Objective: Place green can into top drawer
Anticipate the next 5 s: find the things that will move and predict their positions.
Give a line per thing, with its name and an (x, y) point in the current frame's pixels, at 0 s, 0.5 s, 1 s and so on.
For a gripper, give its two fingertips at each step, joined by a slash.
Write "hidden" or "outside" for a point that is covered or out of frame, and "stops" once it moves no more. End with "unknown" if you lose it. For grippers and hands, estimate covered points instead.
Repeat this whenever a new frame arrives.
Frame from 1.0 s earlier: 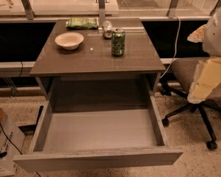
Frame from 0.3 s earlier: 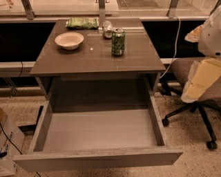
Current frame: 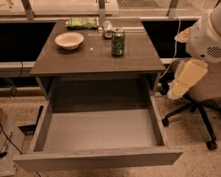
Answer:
robot gripper: (172, 96)/(176, 38) (151, 80)/(161, 29) (139, 66)/(151, 22) (137, 64)/(152, 21) (131, 62)/(150, 22) (125, 57)/(144, 25) (119, 53)/(138, 27) (113, 49)/(132, 29) (107, 46)/(124, 27) (108, 43)/(116, 31) (109, 44)/(116, 31)

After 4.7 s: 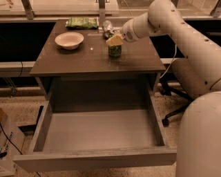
green can: (115, 43) (118, 45) (122, 47) (123, 54) (117, 71) (113, 85) (111, 89) (111, 93) (113, 104) (114, 114) (116, 119)
robot gripper: (108, 43)/(113, 32) (110, 45)/(118, 31) (112, 47)/(123, 30) (112, 55)/(124, 36) (107, 73)/(118, 55) (104, 87)/(114, 70) (102, 91)/(112, 75) (102, 95)/(111, 78) (104, 106)/(114, 90) (107, 116)/(116, 100) (109, 121)/(117, 104)

